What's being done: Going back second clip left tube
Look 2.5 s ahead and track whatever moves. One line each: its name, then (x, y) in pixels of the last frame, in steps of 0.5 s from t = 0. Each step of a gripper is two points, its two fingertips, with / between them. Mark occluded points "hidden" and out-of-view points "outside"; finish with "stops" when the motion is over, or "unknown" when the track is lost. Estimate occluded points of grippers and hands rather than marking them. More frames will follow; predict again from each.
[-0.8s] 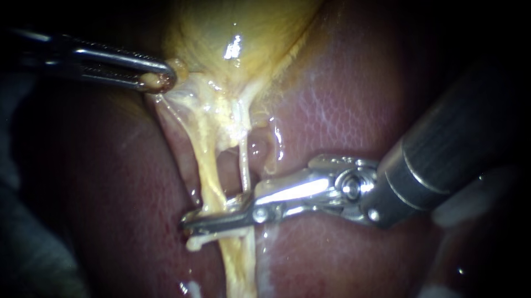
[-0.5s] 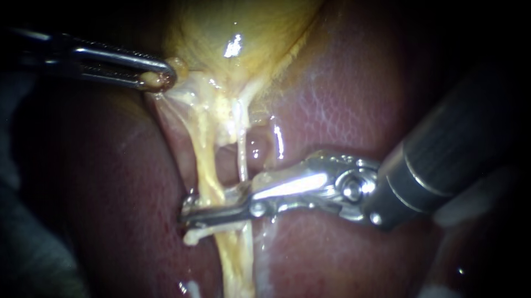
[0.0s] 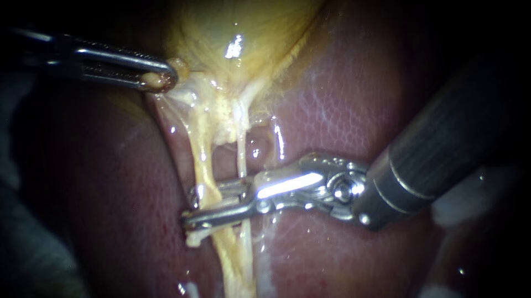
white plastic surgical clip: (212, 208) (202, 215) (206, 212) stops
right gripper: (191, 195)/(183, 223) (192, 199)/(183, 238) (212, 193)/(208, 235) (249, 174)/(248, 223) (294, 148)/(294, 206) (305, 144)/(306, 203)

